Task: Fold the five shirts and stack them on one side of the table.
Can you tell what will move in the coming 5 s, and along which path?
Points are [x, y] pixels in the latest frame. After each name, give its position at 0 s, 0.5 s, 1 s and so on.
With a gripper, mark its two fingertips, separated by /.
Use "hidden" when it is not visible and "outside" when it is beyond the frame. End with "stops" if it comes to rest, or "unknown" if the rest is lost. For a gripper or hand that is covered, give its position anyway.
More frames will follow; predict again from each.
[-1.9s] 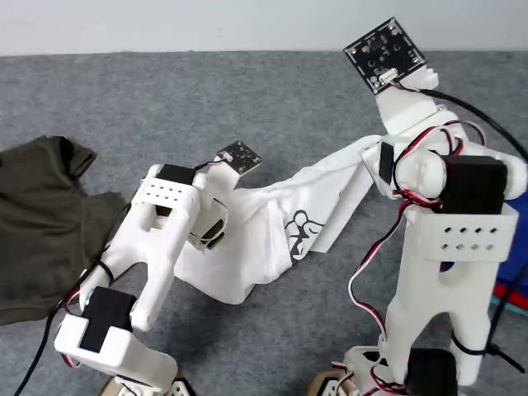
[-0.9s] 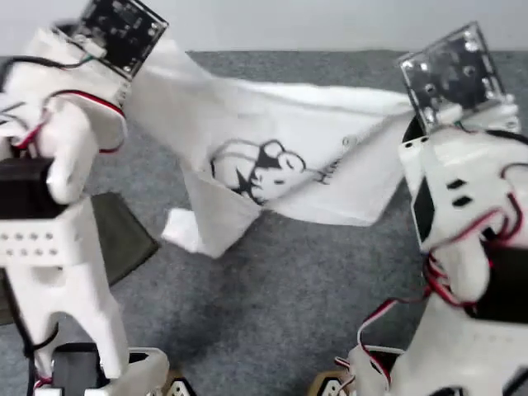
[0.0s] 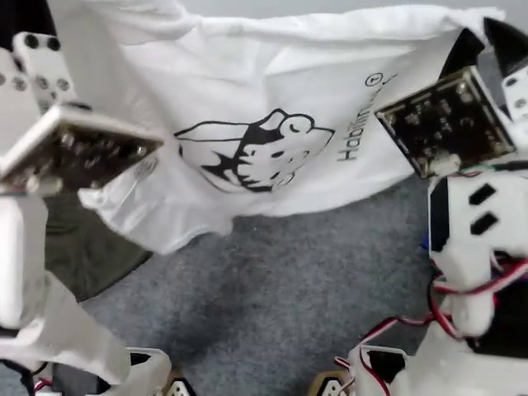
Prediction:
white printed T-shirt: [252, 114] [240, 186] [244, 208] [247, 199] [249, 189] [252, 186] [251, 208] [249, 225] [247, 231] stops
left gripper: [35, 3]/[23, 2] [29, 103]/[23, 103] [127, 92]/[120, 87] [140, 89]/[135, 84] [154, 86]/[149, 81] [167, 94]/[163, 90] [171, 145]/[167, 139] [169, 200]/[166, 194] [164, 238]/[159, 231] [145, 231]/[134, 222] [118, 227]/[103, 217]
right gripper: [467, 29]/[485, 19] [461, 117]/[480, 107] [390, 153]/[397, 147] [380, 134]/[387, 128] [371, 114]/[377, 109] [365, 107]/[371, 102] [374, 151]/[379, 146] [376, 198]/[380, 192] [369, 220]/[375, 212] [351, 216]/[360, 205] [327, 214]/[340, 199]

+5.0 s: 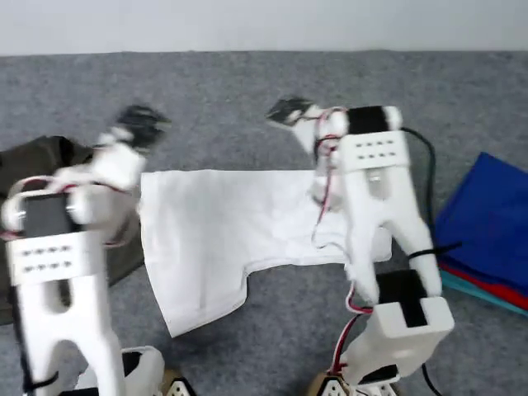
left gripper: [128, 224]/[111, 215] [4, 260]/[0, 252] outside outside outside [12, 252]/[0, 246] [109, 252]/[86, 242] [145, 251]/[122, 239] [152, 254]/[137, 243] [154, 249]/[135, 237] [164, 251]/[154, 242]
right gripper: [334, 213]/[346, 198] [237, 226]/[247, 212] [183, 235]/[189, 222] [187, 231]/[194, 220] [240, 233]/[246, 223] [293, 234]/[299, 226] [330, 231]/[337, 224] [329, 221]/[336, 214] stops

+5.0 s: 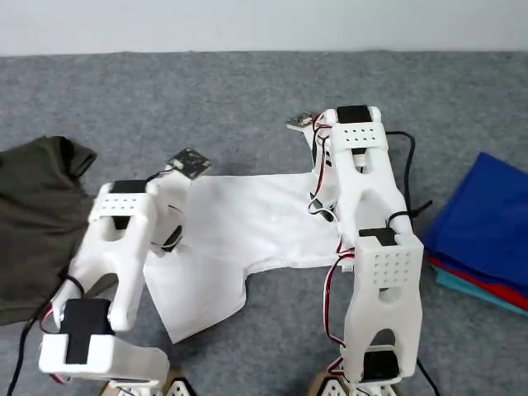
white printed T-shirt: [242, 236] [242, 236] [240, 237] [238, 237] [236, 238] [236, 238] [236, 238] [239, 235] [243, 233] [247, 230] [253, 226]
left gripper: [165, 251]/[155, 243] [158, 250]/[149, 243] [147, 252]/[138, 245] [135, 255]/[127, 247] [112, 253]/[95, 243] [38, 275]/[20, 270] [17, 292]/[2, 290] [16, 295]/[2, 294] [16, 295]/[2, 294] [16, 295]/[2, 294] [21, 298]/[5, 297]
right gripper: [331, 220]/[337, 213] [332, 220]/[338, 213] [334, 223]/[341, 216] [337, 226]/[344, 219] [338, 213]/[346, 204] [269, 230]/[279, 213] [188, 312]/[194, 291] [168, 316]/[173, 298] [163, 296]/[167, 283] [158, 276]/[162, 269] [181, 235]/[185, 227]

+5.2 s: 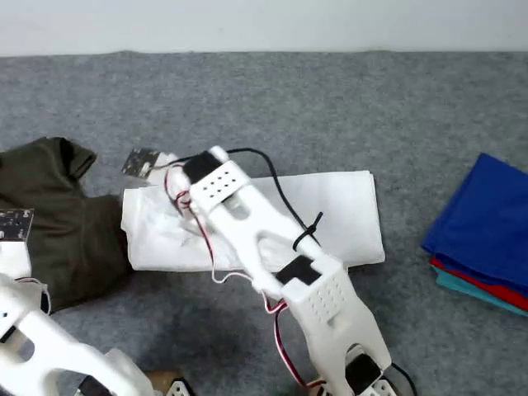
white printed T-shirt: [255, 224] [255, 224] [255, 224] [255, 224] [255, 224] [255, 224] [255, 225] [263, 228] [278, 225] [270, 222] [243, 223]
left gripper: [23, 299]/[7, 298] [24, 299]/[7, 298] [24, 299]/[8, 298] [25, 299]/[8, 298] [20, 297]/[4, 295] [25, 291]/[9, 289] [37, 283]/[18, 281] [35, 282]/[16, 279] [33, 280]/[15, 278] stops
right gripper: [190, 218]/[194, 210] [205, 226]/[210, 218] [220, 234]/[226, 225] [227, 233]/[234, 223] [288, 221]/[303, 212] [343, 217]/[364, 211] [359, 221]/[377, 218] [375, 226]/[383, 225] [376, 201]/[383, 197] [328, 191]/[334, 185] [240, 209]/[246, 202]

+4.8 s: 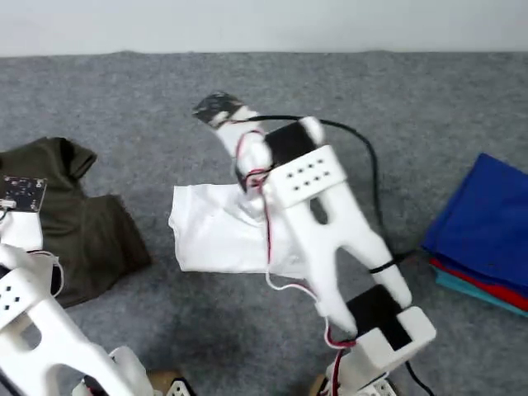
white printed T-shirt: [246, 222] [238, 225] [238, 225] [238, 225] [238, 225] [237, 226] stops
right gripper: [260, 205]/[266, 198] [210, 216]/[216, 209] [203, 209]/[214, 195] [242, 219]/[252, 207] [251, 233]/[258, 224] [218, 241]/[224, 232] [176, 240]/[181, 232] [198, 198]/[204, 190] [229, 184]/[235, 177] [214, 202]/[225, 188] [256, 246]/[282, 223]

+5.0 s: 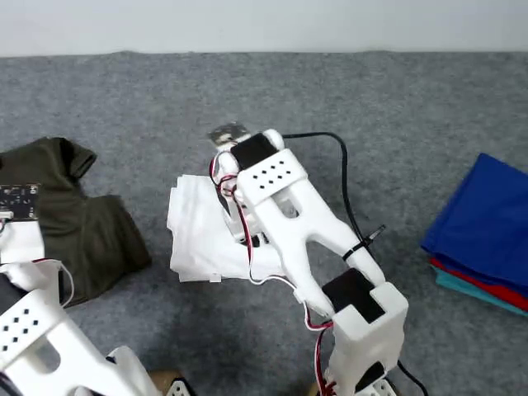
white printed T-shirt: [233, 227] [233, 227] [238, 227] [264, 218] [314, 197] [319, 189] [319, 189] [319, 189] [319, 189] [371, 187] [422, 185]
right gripper: [256, 246]/[282, 223] [262, 269]/[315, 250] [273, 267]/[302, 250] [312, 248]/[324, 234] [373, 198]/[381, 185] [368, 178]/[387, 162] [340, 169]/[376, 165] [322, 183]/[360, 198] [318, 191]/[346, 206] [370, 186]/[392, 197] [422, 180]/[437, 187]

